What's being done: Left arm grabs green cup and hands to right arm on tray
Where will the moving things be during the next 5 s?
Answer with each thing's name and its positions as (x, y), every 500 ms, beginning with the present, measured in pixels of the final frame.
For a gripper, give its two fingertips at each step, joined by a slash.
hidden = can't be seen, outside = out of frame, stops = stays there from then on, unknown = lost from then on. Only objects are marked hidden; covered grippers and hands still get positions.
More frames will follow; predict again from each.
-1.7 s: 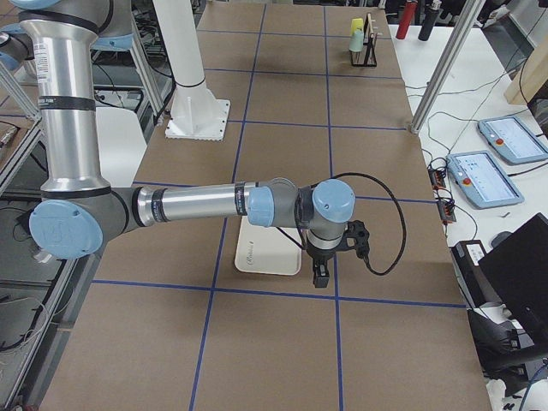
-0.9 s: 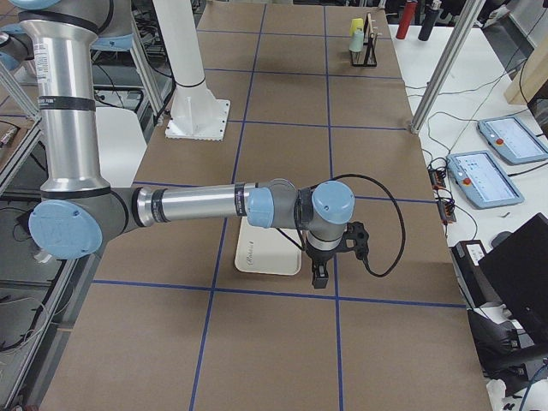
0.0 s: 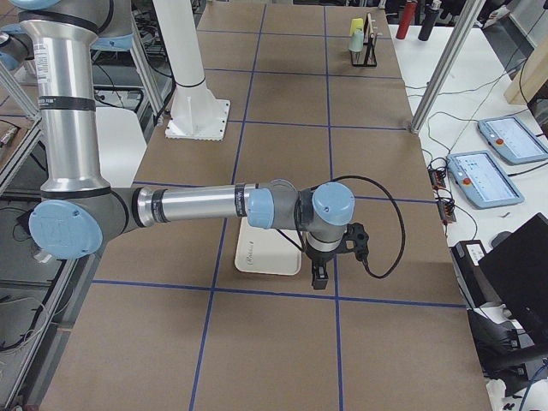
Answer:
robot's left gripper: outside/(322, 2) (331, 1)/(330, 10) (338, 8)/(340, 17) (345, 11)/(348, 21) (349, 19)/(352, 28) (349, 26)/(352, 35) (352, 30)/(355, 39) (354, 32)/(357, 41) (355, 34)/(358, 43) stops

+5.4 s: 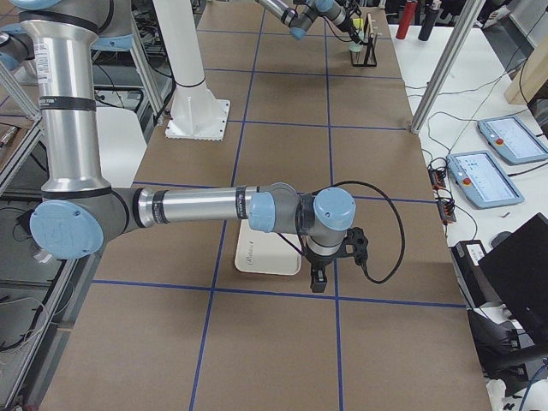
pale green cup: (356, 41) (358, 39) (359, 38) (360, 36) (362, 33) (363, 29) (365, 21) (366, 13) (370, 11) (373, 12) (367, 26)
robot's left gripper: (357, 35)/(361, 44) (358, 35)/(361, 43) (361, 32)/(364, 39) (363, 29)/(365, 36) (365, 26)/(367, 33) (366, 22)/(368, 29) (367, 15)/(370, 21) (369, 6)/(372, 12) (373, 3)/(376, 9) (376, 6)/(381, 10) (371, 24)/(378, 24)
robot's right gripper: (312, 255)/(314, 286) (311, 255)/(314, 286) (312, 255)/(314, 285) (311, 255)/(314, 285) (311, 255)/(314, 285) (311, 254)/(314, 285) (312, 251)/(316, 281) (321, 232)/(326, 262) (354, 206)/(359, 234) (370, 157)/(372, 182) (363, 115)/(360, 140)

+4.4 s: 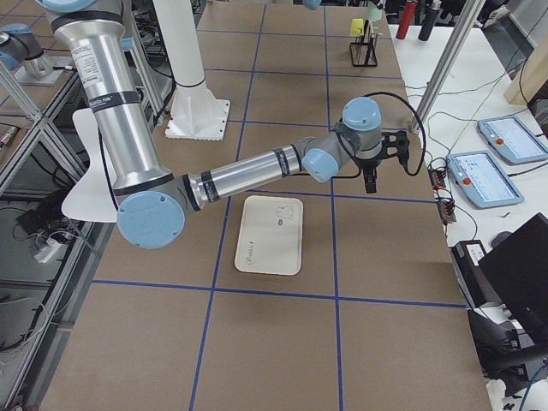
pale green cup: (374, 10) (368, 24) (360, 33) (345, 30) (331, 27) (321, 25) (316, 22) (311, 19) (310, 19) stops
robot's left gripper: (376, 5)/(380, 9) (373, 21)/(379, 21) (361, 35)/(369, 31) (346, 39)/(356, 31) (327, 39)/(339, 32) (317, 29)/(331, 21) (312, 26)/(327, 18) (306, 29)/(321, 22) (305, 29)/(320, 22) (304, 30)/(319, 23) (301, 33)/(316, 26)
robot's right gripper: (370, 163)/(372, 189) (364, 121)/(362, 146) (350, 85)/(345, 110) (328, 61)/(325, 86) (307, 40)/(307, 66) (302, 31)/(304, 57) (303, 24)/(305, 48) stops

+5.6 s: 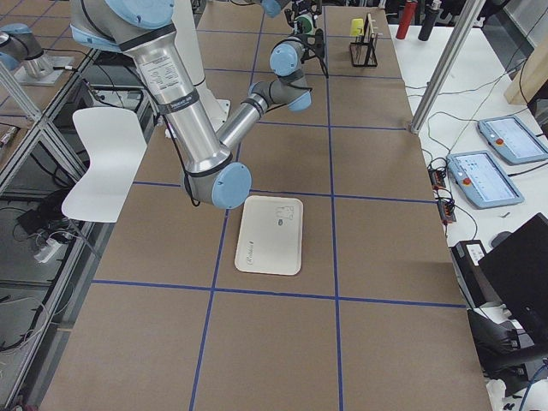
pale green cup: (304, 23) (301, 25) (300, 25) (299, 26) (299, 27) (301, 27) (307, 30) (321, 45) (340, 74) (356, 103) (356, 141)
robot's left gripper: (298, 34)/(313, 28) (296, 35)/(311, 29) (295, 35)/(310, 29) (295, 36)/(310, 30) (295, 37)/(310, 31) (292, 35)/(313, 26) (294, 36)/(314, 27) (295, 37)/(315, 28) (299, 38)/(317, 27) (310, 38)/(322, 26) (330, 28)/(338, 17)
robot's right gripper: (302, 28)/(304, 44) (303, 31)/(304, 42) (303, 32)/(304, 43) (303, 34)/(304, 42) (304, 36)/(304, 39) (305, 37)/(305, 39) (309, 38)/(309, 39) (320, 50)/(320, 51) (347, 73)/(347, 74) (364, 109)/(364, 110) (362, 145)/(362, 146)

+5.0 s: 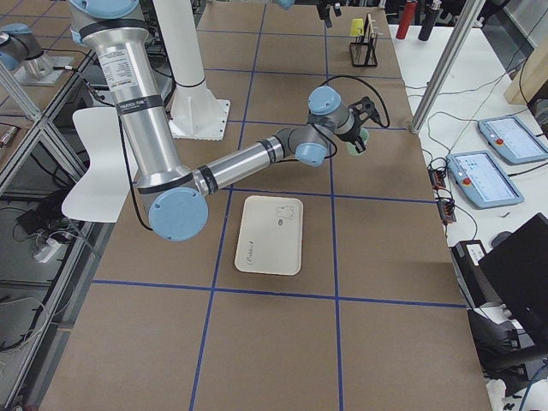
pale green cup: (356, 141) (340, 170) (309, 198) (288, 211) (280, 217) (278, 223) stops
robot's left gripper: (330, 28)/(338, 17) (345, 12)/(349, 9) (349, 4)/(352, 6) (348, 5)/(351, 6) (347, 5)/(351, 8) (345, 7)/(348, 10) (343, 8)/(346, 12) (341, 10)/(343, 14) (338, 5)/(340, 10) outside outside
robot's right gripper: (362, 145)/(362, 146) (348, 173)/(348, 174) (317, 200)/(317, 200) (298, 214)/(298, 215) (285, 217)/(285, 218) (285, 223)/(286, 224) (284, 223)/(286, 226) (279, 208)/(292, 226) (289, 204)/(302, 227) (306, 207)/(317, 231) (323, 209)/(334, 234)

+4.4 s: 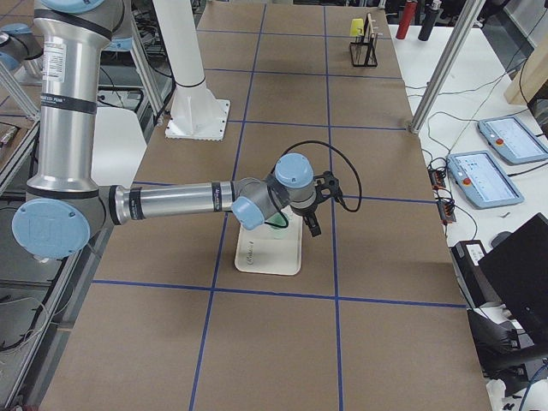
robot's left gripper: outside/(336, 2) outside outside outside outside outside stops
robot's right gripper: (304, 206)/(315, 230) (322, 208)/(333, 233) (314, 228)/(324, 256) (299, 256)/(306, 286) (287, 262)/(291, 292) (285, 259)/(287, 290) (286, 258)/(287, 289) (287, 263)/(289, 294) (290, 259)/(293, 290) stops

